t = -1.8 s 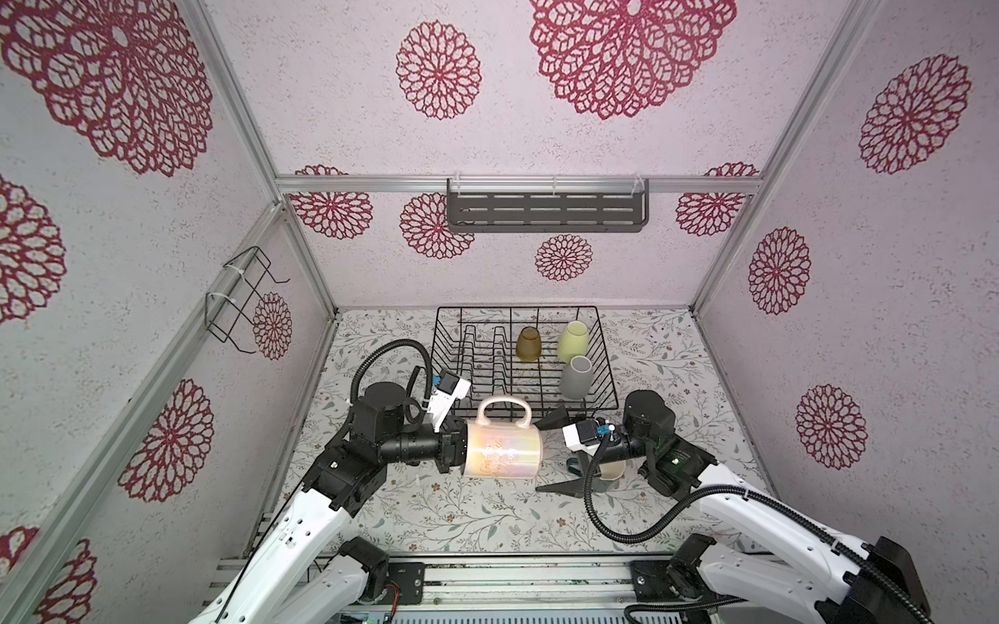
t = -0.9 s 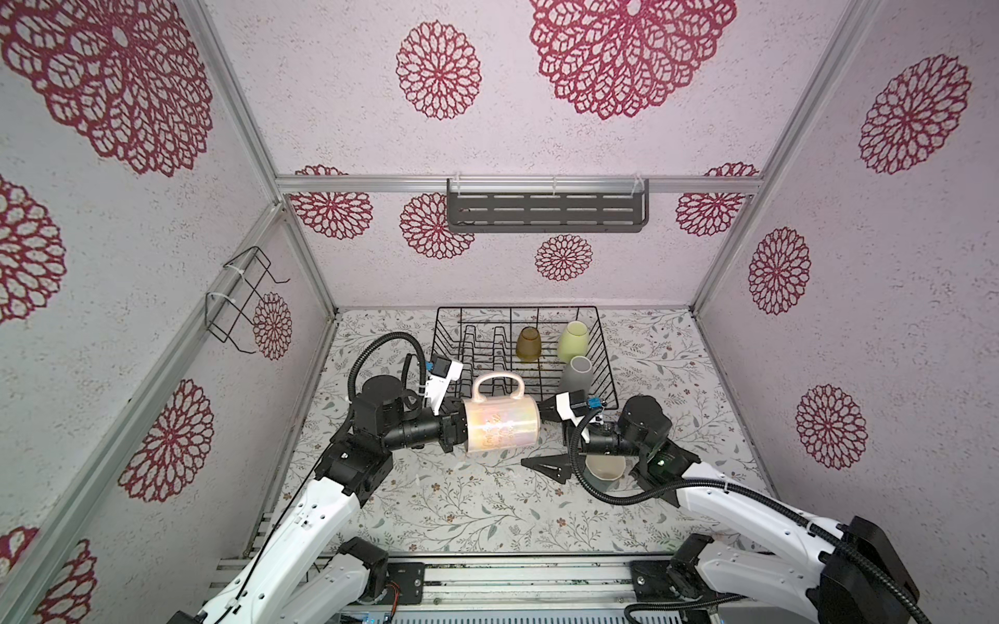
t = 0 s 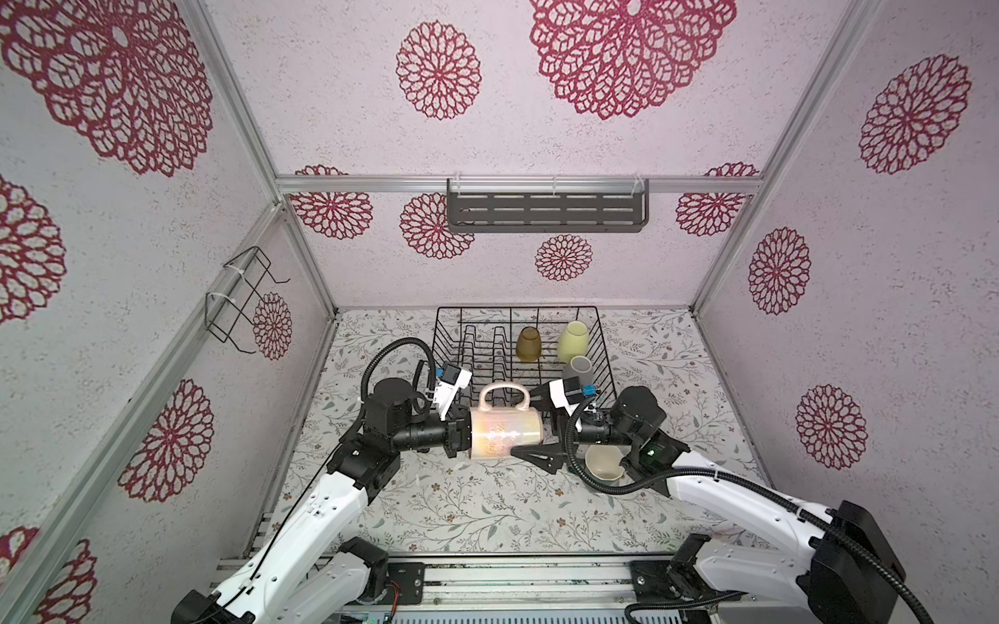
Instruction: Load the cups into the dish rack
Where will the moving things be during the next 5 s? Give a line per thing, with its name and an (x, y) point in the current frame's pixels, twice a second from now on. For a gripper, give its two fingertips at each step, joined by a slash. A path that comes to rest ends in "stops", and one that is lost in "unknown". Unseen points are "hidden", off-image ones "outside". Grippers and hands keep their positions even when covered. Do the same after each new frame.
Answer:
iridescent pink mug: (504, 429) (504, 426) (499, 426) (499, 424) (498, 424) (498, 424) (497, 423) (497, 420) (498, 414) (500, 409) (504, 401)
robot's left gripper: (497, 421)/(499, 423) (495, 418)/(497, 420) (493, 415)/(495, 418) (492, 412)/(494, 415) (491, 412)/(493, 415) (488, 409)/(490, 412) (489, 410)/(491, 413) (488, 410)/(490, 412) (490, 406)/(492, 408) (492, 403)/(494, 404) (477, 390)/(485, 393)
robot's right gripper: (511, 452)/(509, 403) (497, 442)/(495, 400) (501, 445)/(497, 405) (492, 437)/(487, 407) (494, 438)/(487, 408) (497, 430)/(493, 406) (496, 432)/(490, 410) (493, 433)/(489, 411) (493, 430)/(490, 408) (494, 425)/(492, 404) (499, 408)/(494, 402)

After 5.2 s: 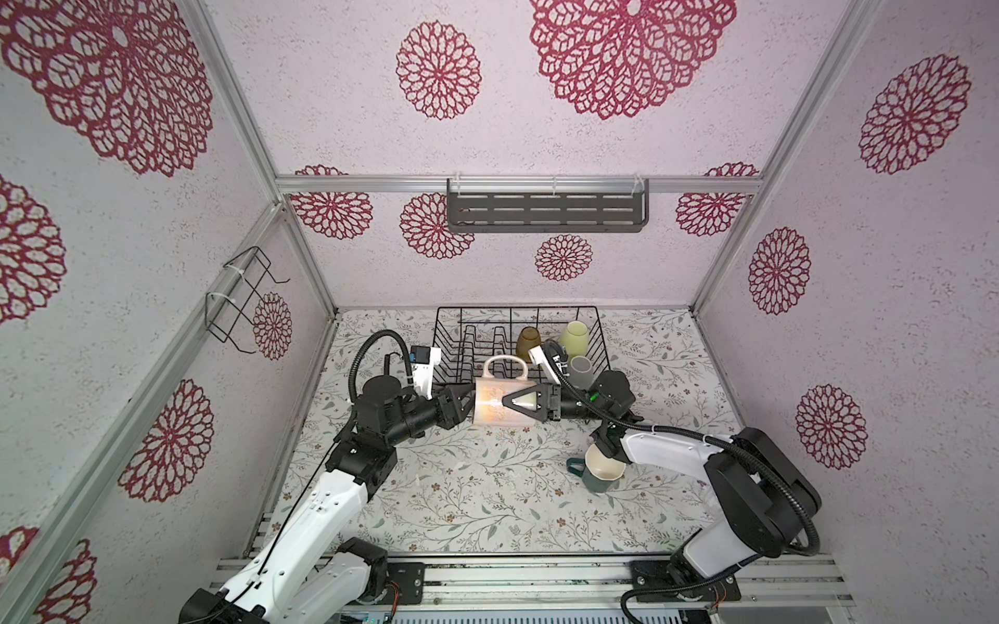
iridescent pink mug: (506, 398) (513, 392) (525, 374) (535, 371) (535, 368) (532, 367) stops
robot's left gripper: (470, 386)/(482, 388) (435, 379)/(456, 377) (410, 394)/(441, 385) (401, 402)/(435, 390) (396, 404)/(433, 392) stops
robot's right gripper: (504, 400)/(499, 401) (510, 389)/(517, 395) (521, 377)/(546, 371) (529, 379)/(558, 366) (526, 379)/(552, 361) (523, 376)/(545, 354) (523, 377)/(545, 354) (523, 373)/(548, 348) (528, 369)/(557, 347) (522, 368)/(554, 352) (520, 368)/(549, 352)

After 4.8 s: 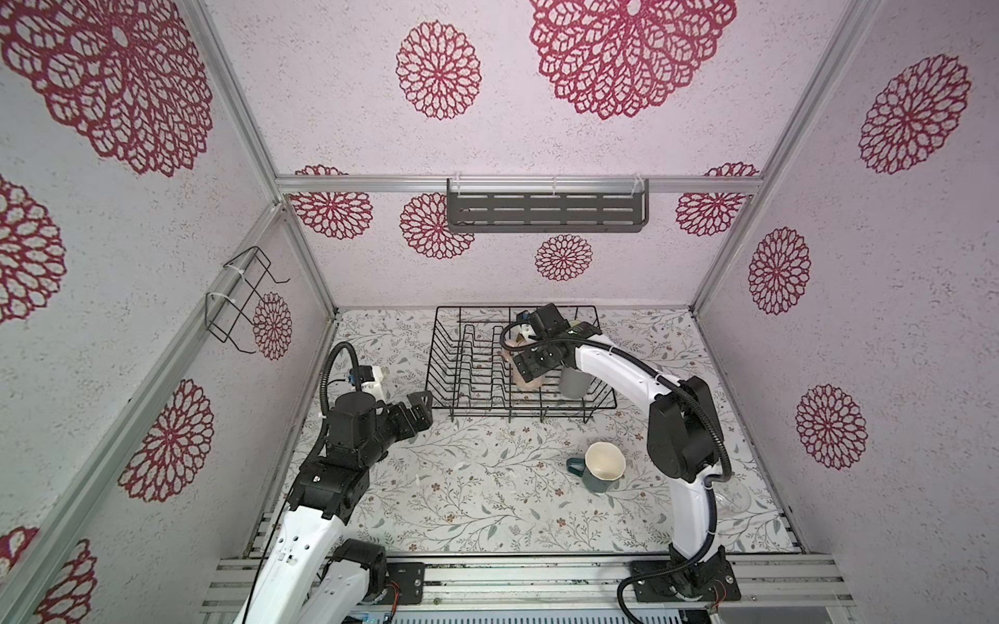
clear glass cup: (720, 498) (720, 498) (720, 498) (720, 498) (720, 498) (713, 485) (702, 463) (632, 389) (556, 369) (520, 384) (511, 376)
robot's left gripper: (394, 407)/(430, 394) (395, 408)/(431, 395) (413, 400)/(447, 391) (457, 398)/(494, 402) (474, 401)/(510, 409) (477, 404)/(513, 412) (475, 397)/(512, 404) (466, 388)/(501, 383) (474, 392)/(487, 373) (489, 394)/(499, 380) (507, 392)/(513, 383)
robot's right gripper: (519, 369)/(547, 354) (523, 369)/(554, 352) (554, 349)/(595, 340) (653, 384)/(693, 408) (724, 438)/(752, 481) (705, 470)/(720, 496) (700, 450)/(702, 452) (620, 373)/(622, 375) (550, 371)/(551, 370) (523, 395)/(523, 394) (508, 390)/(507, 388)

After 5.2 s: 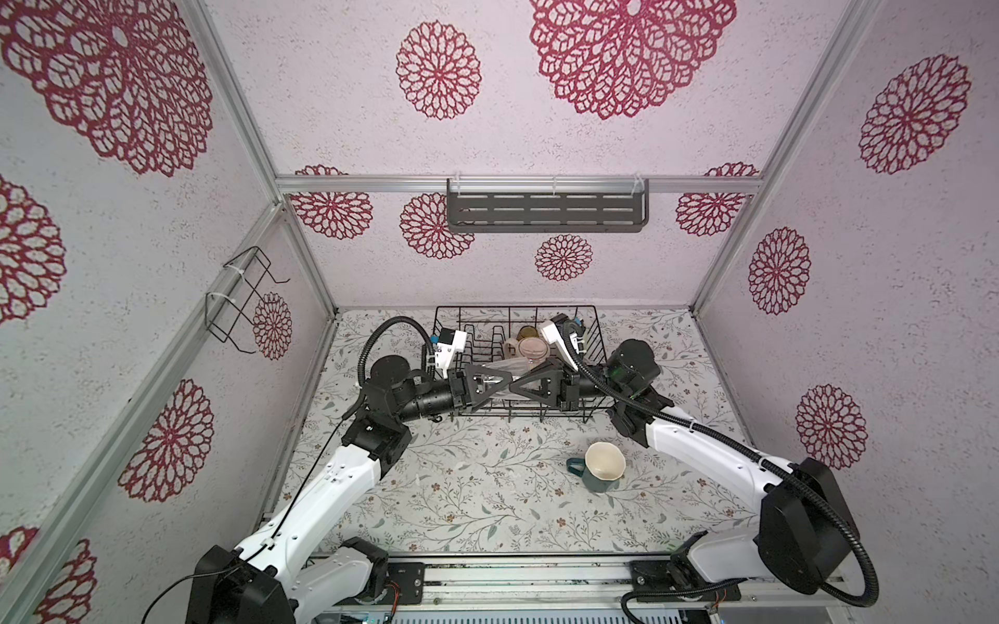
clear glass cup: (507, 373) (509, 377) (511, 378) (513, 367) (522, 370) (526, 373) (529, 381) (534, 385) (532, 388) hidden hidden
robot's left gripper: (507, 387)/(511, 379) (512, 386)/(517, 374) (509, 380)/(517, 369) (500, 373)/(520, 364) (501, 374)/(528, 372) (509, 374)/(536, 374) (513, 387)/(539, 388) (514, 385)/(545, 386) (511, 382)/(545, 384) (532, 402)/(569, 417) (558, 428)/(595, 446)
robot's right gripper: (510, 388)/(509, 387) (507, 398)/(506, 397) (510, 406)/(512, 386) (567, 378)/(597, 365) (608, 370)/(648, 374) (614, 370)/(655, 377) (616, 376)/(657, 383) (617, 375)/(657, 383) (614, 381)/(654, 387) (620, 378)/(661, 385) (639, 376)/(679, 391)

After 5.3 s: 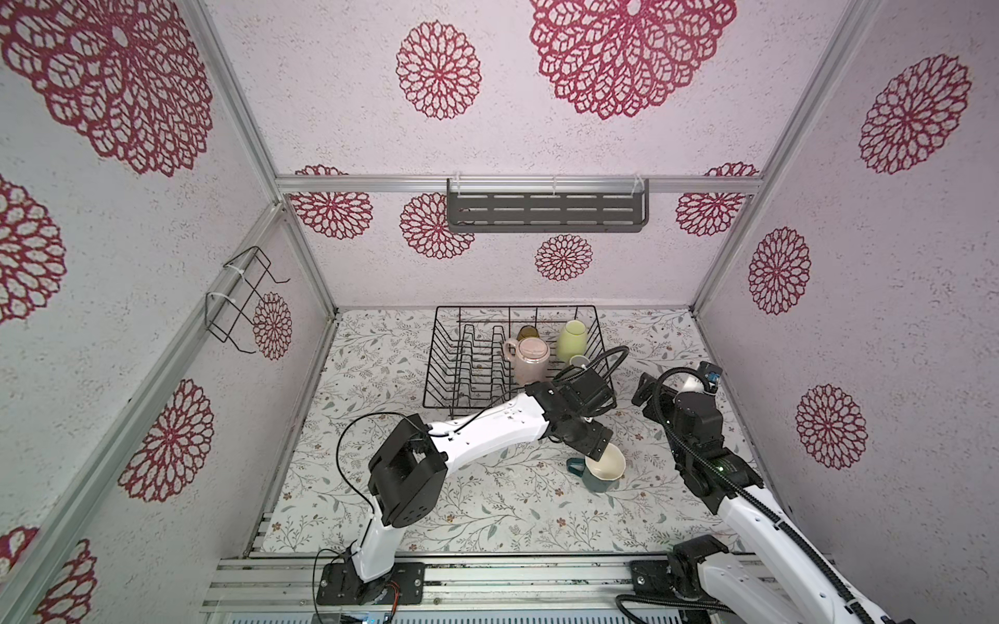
dark teal mug: (601, 466) (596, 466) (583, 466) (562, 431) (535, 415) (542, 424) (543, 420) (540, 412) (535, 404) (553, 381) (564, 370)
robot's left gripper: (569, 430)/(603, 448) (571, 448)/(595, 461) (576, 458)/(580, 461) (546, 426)/(549, 427) (521, 414)/(523, 413) (529, 422)/(531, 422) (531, 417)/(532, 417) (532, 410)/(533, 410) (509, 393)/(517, 389) (493, 386)/(500, 378) (458, 381)/(472, 372)
robot's right gripper: (644, 375)/(683, 393) (650, 375)/(687, 395) (649, 380)/(684, 401) (626, 376)/(657, 390) (564, 424)/(579, 391) (540, 454)/(543, 407) (532, 445)/(533, 400) (530, 432)/(532, 396) (526, 421)/(536, 388) (550, 400)/(567, 369) (566, 383)/(577, 351)

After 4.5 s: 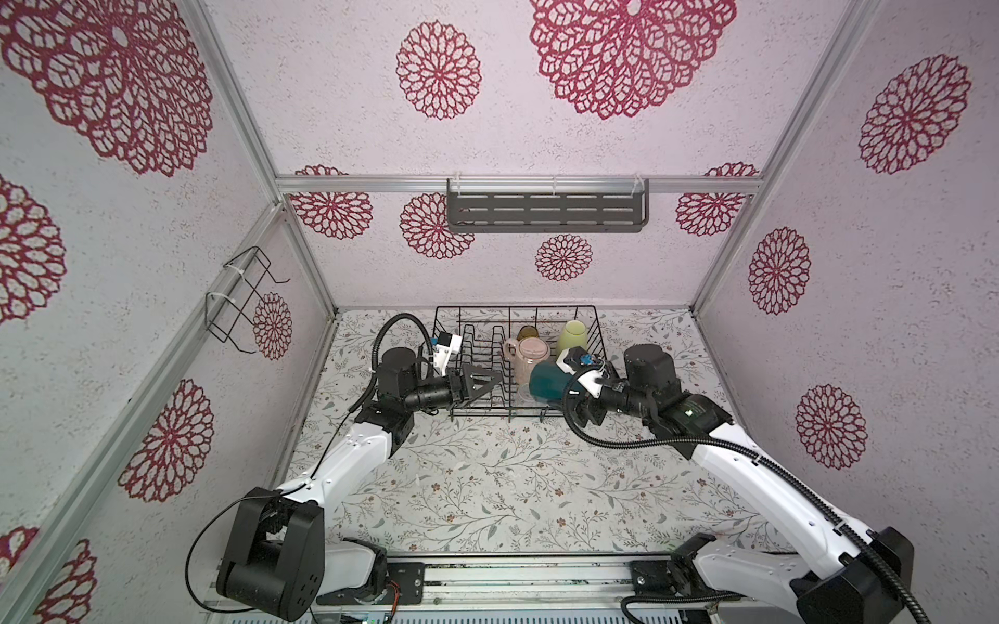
dark teal mug: (553, 381) (564, 370) (568, 384) (567, 395) stops
robot's left gripper: (493, 386)/(500, 378) (458, 381)/(472, 372) (441, 390)/(459, 379) (437, 390)/(455, 379) (434, 392)/(453, 380) (430, 393)/(450, 381) (413, 390)/(440, 377) stops
robot's right gripper: (550, 400)/(567, 369) (566, 383)/(577, 351) (571, 396)/(576, 365) (570, 405)/(571, 377) (569, 408)/(569, 380) (571, 408)/(571, 380) (573, 404)/(574, 373) (572, 407)/(573, 378) (570, 410)/(570, 375) (568, 406)/(568, 371) (561, 398)/(563, 360)

